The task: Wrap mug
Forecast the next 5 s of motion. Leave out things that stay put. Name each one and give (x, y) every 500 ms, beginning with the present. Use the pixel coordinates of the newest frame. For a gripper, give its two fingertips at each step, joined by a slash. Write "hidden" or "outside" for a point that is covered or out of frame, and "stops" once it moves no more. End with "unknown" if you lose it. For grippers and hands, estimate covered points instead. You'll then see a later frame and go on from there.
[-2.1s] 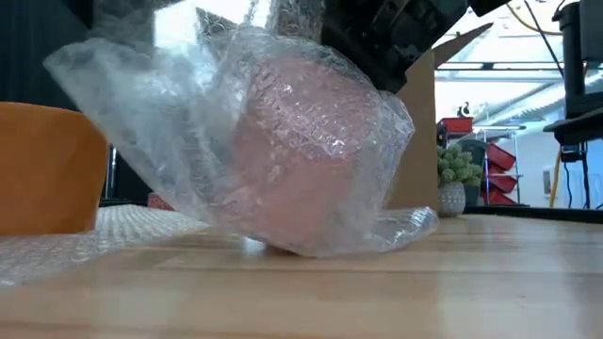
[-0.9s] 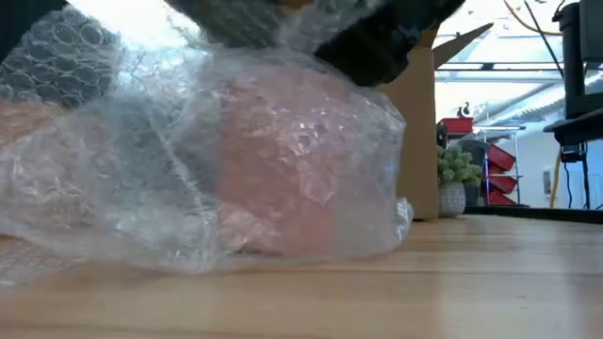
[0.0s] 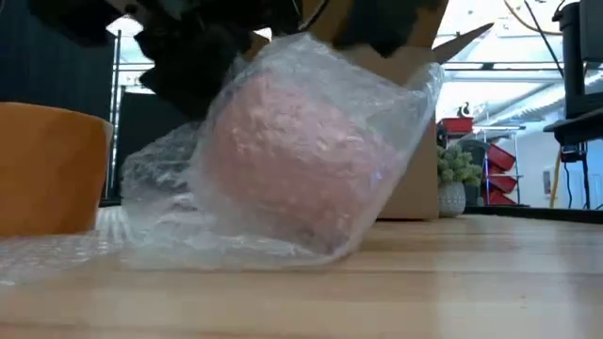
pink mug: (300, 162) (301, 158) (290, 158) (290, 160) (290, 160) (290, 160) (288, 158) (285, 156) (283, 154) (289, 153) (294, 154)
clear bubble wrap sheet: (271, 165) (273, 165) (213, 156) (211, 156) (205, 152) (204, 151) (207, 151) (211, 152) (215, 153) (219, 151) (222, 150)
left gripper: (231, 141)/(248, 135) (231, 116)/(249, 109) (256, 83)/(273, 77) (259, 81)/(275, 74) (276, 48)/(292, 42) (269, 55)/(287, 48) (264, 65)/(287, 59) (261, 72)/(289, 67) (259, 80)/(292, 75) (266, 72)/(297, 69) (270, 69)/(301, 65)
right gripper: (334, 47)/(384, 57) (372, 104)/(403, 130) (353, 196)/(366, 217) (353, 197)/(366, 218) (353, 196)/(363, 215) (353, 196)/(363, 215) (377, 162)/(387, 198) (407, 120)/(418, 177) (437, 77)/(449, 155) (415, 94)/(430, 135) (407, 64)/(426, 94)

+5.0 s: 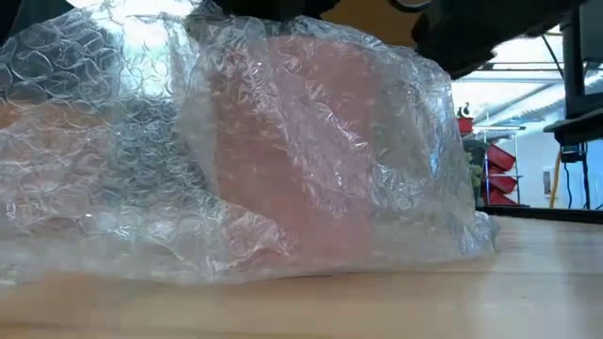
pink mug: (294, 154) (294, 154) (290, 154) (283, 154) (278, 153) (277, 155) (282, 159) (290, 160) (262, 162) (228, 168) (199, 173)
clear bubble wrap sheet: (222, 150) (222, 150) (220, 149) (216, 147) (213, 145) (213, 145) (217, 143) (223, 134) (207, 125) (187, 132) (174, 139)
left gripper: (270, 69)/(301, 65) (270, 69)/(301, 65) (267, 68)/(297, 64) (258, 65)/(285, 61) (249, 61)/(272, 56) (243, 53)/(262, 48) (261, 51)/(278, 46) (300, 61)/(316, 55) (292, 63)/(308, 58) (262, 79)/(277, 74) (243, 96)/(258, 91)
right gripper: (407, 64)/(426, 94) (424, 19)/(447, 47) (344, 33)/(372, 52) (326, 41)/(346, 56) (315, 44)/(329, 57) (314, 42)/(327, 54) (326, 46)/(335, 57) (343, 58)/(352, 67) (317, 73)/(325, 84) (290, 84)/(298, 98) (295, 79)/(304, 91)

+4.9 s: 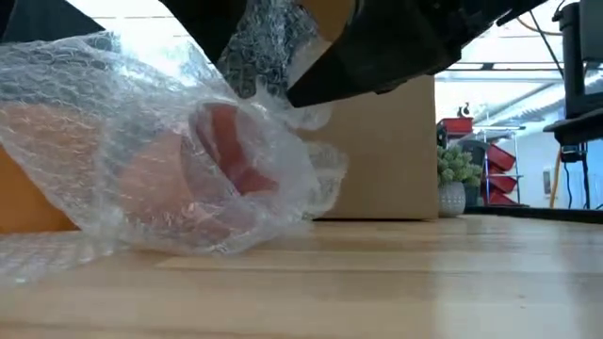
pink mug: (199, 173) (199, 173) (199, 173) (204, 175) (212, 178) (220, 181) (240, 178) (266, 172) (307, 165) (322, 148) (368, 114)
clear bubble wrap sheet: (174, 139) (174, 138) (172, 144) (170, 148) (171, 149) (173, 151) (182, 150) (203, 155) (240, 153) (258, 141) (325, 113)
left gripper: (242, 96)/(257, 91) (245, 94)/(260, 89) (228, 98)/(276, 114) (233, 82)/(269, 89) (197, 133)/(229, 130) (160, 185)/(189, 172) (149, 216)/(178, 199) (165, 234)/(195, 215) (207, 234)/(237, 213) (213, 225)/(243, 204) (244, 212)/(271, 192)
right gripper: (286, 93)/(295, 106) (332, 23)/(341, 31) (265, 40)/(281, 76) (303, 121)/(311, 132) (296, 129)/(304, 145) (288, 138)/(297, 158) (297, 127)/(308, 157) (297, 127)/(314, 152) (333, 117)/(351, 135) (367, 82)/(384, 96) (388, 38)/(405, 50)

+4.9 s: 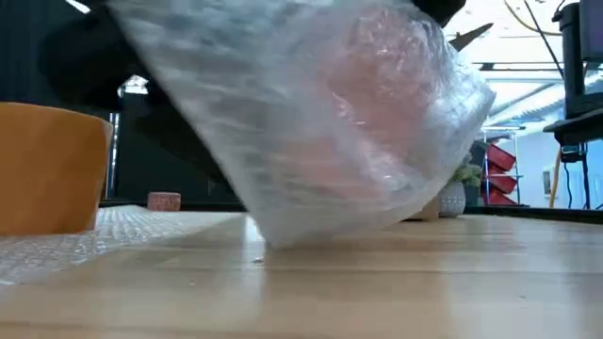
pink mug: (366, 105) (376, 148) (358, 152) (347, 158) (345, 159) (345, 159) (345, 160) (345, 160) (345, 160) (347, 158) (352, 155)
clear bubble wrap sheet: (311, 105) (382, 143) (367, 145) (353, 156) (346, 165) (350, 166) (354, 168) (356, 169) (358, 165) (358, 167) (336, 170)
left gripper: (247, 202)/(273, 184) (235, 250)/(263, 228) (239, 140)/(268, 132) (293, 86)/(312, 74) (297, 99)/(317, 87) (304, 107)/(321, 97) (311, 115)/(325, 107) (311, 115)/(325, 107) (309, 111)/(323, 104) (309, 109)/(323, 102) (305, 102)/(320, 95)
right gripper: (386, 33)/(403, 45) (396, 57)/(415, 72) (376, 49)/(395, 63) (361, 50)/(380, 63) (367, 65)/(386, 80) (391, 98)/(409, 120) (415, 132)/(432, 160) (407, 137)/(424, 158) (391, 71)/(410, 89) (375, 52)/(394, 68) (375, 67)/(393, 81)

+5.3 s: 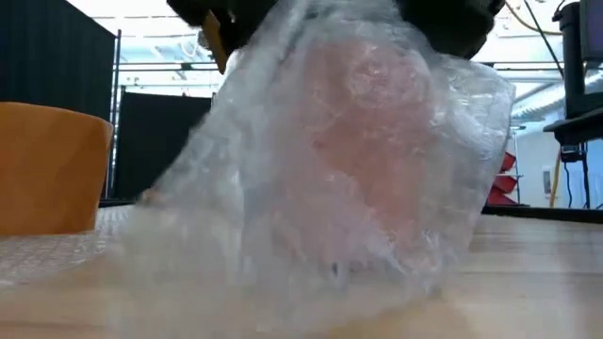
pink mug: (355, 153) (352, 146) (349, 139) (346, 141) (293, 165) (245, 183) (217, 182) (170, 179) (141, 173) (186, 156) (269, 137)
clear bubble wrap sheet: (322, 171) (347, 149) (372, 127) (399, 147) (388, 173) (316, 181) (217, 151) (193, 153) (178, 154) (194, 147) (232, 135)
left gripper: (303, 98)/(318, 90) (295, 89)/(311, 82) (287, 80)/(303, 73) (299, 68)/(315, 62) (261, 72)/(278, 64) (231, 89)/(252, 81) (214, 74)/(242, 69) (129, 90)/(157, 83) (65, 121)/(93, 109) (81, 205)/(112, 185) (137, 261)/(171, 228)
right gripper: (375, 75)/(392, 89) (367, 49)/(384, 63) (358, 24)/(377, 38) (355, 35)/(374, 49) (328, 61)/(347, 75) (322, 102)/(344, 120) (329, 115)/(361, 147) (327, 124)/(351, 154) (328, 127)/(347, 154) (342, 101)/(361, 123) (374, 74)/(393, 92)

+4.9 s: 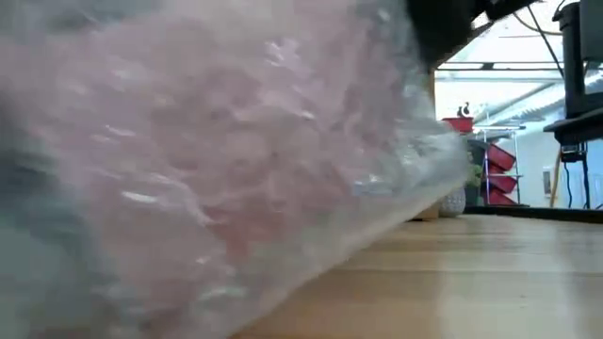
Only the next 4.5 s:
pink mug: (221, 141) (375, 137) (388, 152) (379, 156) stops
clear bubble wrap sheet: (207, 141) (327, 132) (363, 153) (297, 167) (250, 171) (250, 172) (251, 172) (254, 171) (257, 178) (264, 193)
left gripper: (94, 273)/(127, 245) (238, 234)/(266, 205) (257, 189)/(272, 179) (226, 90)/(241, 82) (168, 9)/(179, 5) (172, 10)/(184, 5) (176, 11)/(187, 6) (177, 11)/(188, 5) (179, 9)/(190, 0) (179, 9)/(190, 0)
right gripper: (353, 80)/(372, 99) (413, 67)/(430, 82) (399, 56)/(416, 67) (381, 27)/(399, 33) (379, 24)/(394, 26) (384, 43)/(403, 46) (392, 47)/(412, 50) (405, 0)/(421, 4) outside (315, 58)/(330, 64)

